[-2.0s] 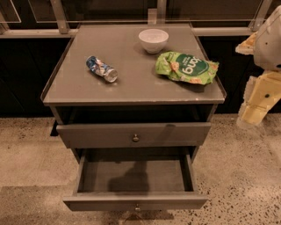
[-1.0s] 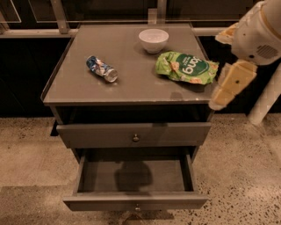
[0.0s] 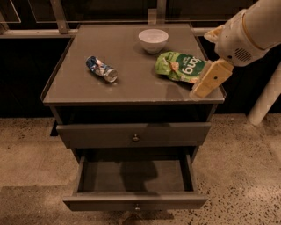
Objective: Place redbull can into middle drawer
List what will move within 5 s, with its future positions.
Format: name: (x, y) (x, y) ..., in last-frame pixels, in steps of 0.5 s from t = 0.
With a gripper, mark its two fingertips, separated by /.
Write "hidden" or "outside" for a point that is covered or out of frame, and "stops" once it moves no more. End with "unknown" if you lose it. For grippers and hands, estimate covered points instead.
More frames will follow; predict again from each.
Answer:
robot gripper: (193, 96)/(205, 36) (169, 97)/(186, 45) (151, 91)/(168, 46) (140, 87)/(158, 47) (136, 90)/(159, 51) (124, 86)/(149, 49) (112, 83)/(137, 47) (100, 85)/(122, 49) (93, 86)/(112, 55) (89, 86)/(105, 61) (89, 84)/(101, 63)

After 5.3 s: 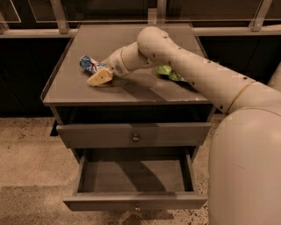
blue and silver Red Bull can: (96, 68) (96, 68) (96, 68) (105, 71) (117, 73) (121, 75) (124, 83) (126, 105) (125, 119) (123, 132) (125, 149)
robot gripper: (89, 82)/(99, 65) (89, 82)/(99, 65) (91, 82)/(100, 65) (104, 84)/(112, 68) (119, 87)/(126, 70) (123, 91)/(131, 74) (127, 99)/(134, 82) (127, 121)/(135, 107) (125, 137)/(133, 123) (123, 150)/(132, 136) (125, 166)/(133, 153)

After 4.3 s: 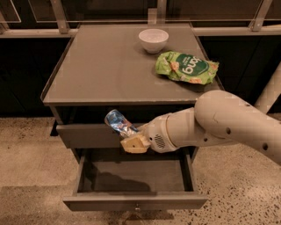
blue and silver Red Bull can: (123, 126) (124, 143) (127, 157) (130, 166) (131, 168) (136, 169) (140, 169) (140, 171) (141, 173) stops
robot gripper: (122, 145)/(131, 131) (124, 160)/(133, 147) (127, 174)/(135, 162) (130, 182)/(138, 171) (130, 184)/(138, 173) (134, 184)/(141, 175) (137, 184)/(144, 176) (137, 185)/(144, 177) (139, 185)/(145, 178) (139, 184)/(145, 177) (139, 181)/(145, 174)

